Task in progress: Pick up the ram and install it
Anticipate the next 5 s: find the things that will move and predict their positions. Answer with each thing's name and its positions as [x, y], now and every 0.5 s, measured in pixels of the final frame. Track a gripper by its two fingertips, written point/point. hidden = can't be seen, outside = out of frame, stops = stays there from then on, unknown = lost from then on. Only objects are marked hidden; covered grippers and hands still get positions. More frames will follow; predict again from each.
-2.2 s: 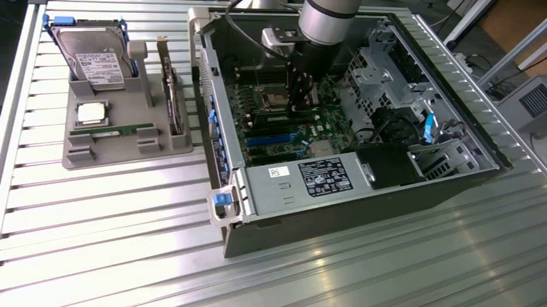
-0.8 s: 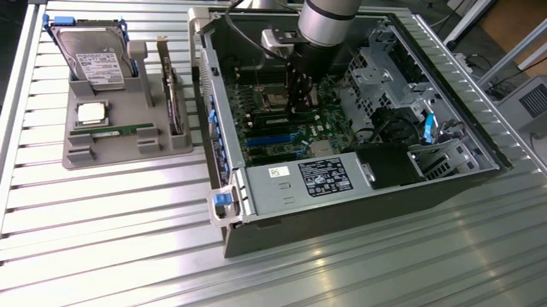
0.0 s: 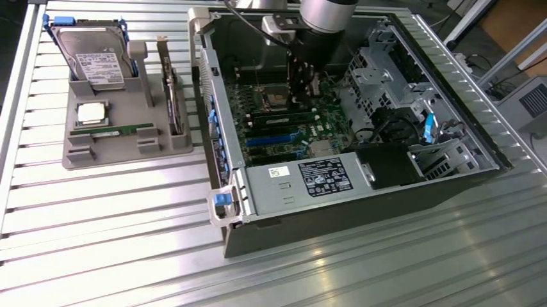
gripper: [291, 106]/[292, 110] [301, 106]/[301, 106] [308, 103]/[308, 103] [320, 100]/[320, 100] [326, 98]/[326, 98] [332, 94]/[332, 94] [337, 86]/[337, 86] [337, 86]/[337, 86] [337, 86]/[337, 86] [332, 89]/[332, 89] [326, 97]/[326, 97]

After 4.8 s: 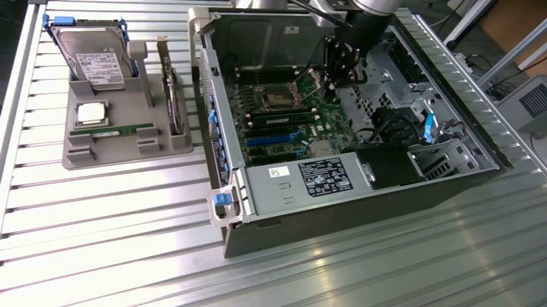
gripper: [328, 93]/[328, 93] [323, 101]/[323, 101] [320, 106]/[320, 107] [317, 108]/[317, 108] [316, 110]/[316, 110] [315, 111]/[315, 111] [315, 113]/[315, 113] [314, 114]/[315, 114] [317, 110]/[317, 110] [306, 108]/[306, 108] [286, 110]/[286, 110]

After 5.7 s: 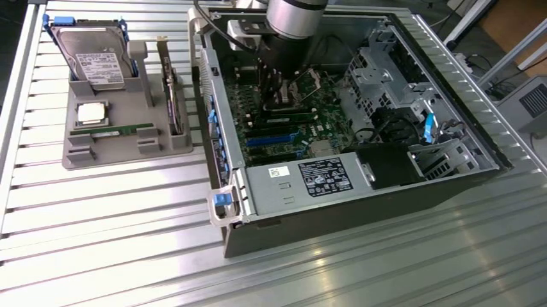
gripper: [264, 115]/[264, 115] [262, 117]/[262, 117] [262, 118]/[262, 118] [262, 119]/[262, 119] [262, 119]/[262, 119] [262, 116]/[262, 116] [262, 119]/[262, 119] [261, 120]/[261, 120] [264, 114]/[264, 114] [274, 113]/[274, 113] [289, 111]/[290, 111]

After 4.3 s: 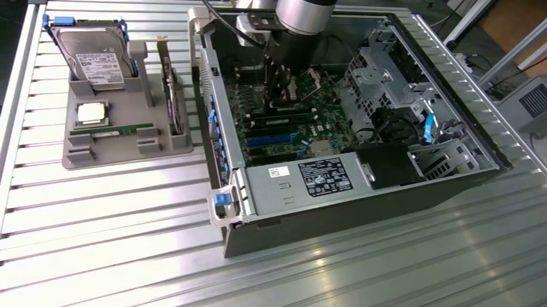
gripper: [270, 113]/[270, 113] [286, 112]/[286, 112] [299, 111]/[299, 111] [307, 109]/[307, 109] [316, 107]/[316, 107] [324, 102]/[324, 102] [330, 97]/[330, 97] stops

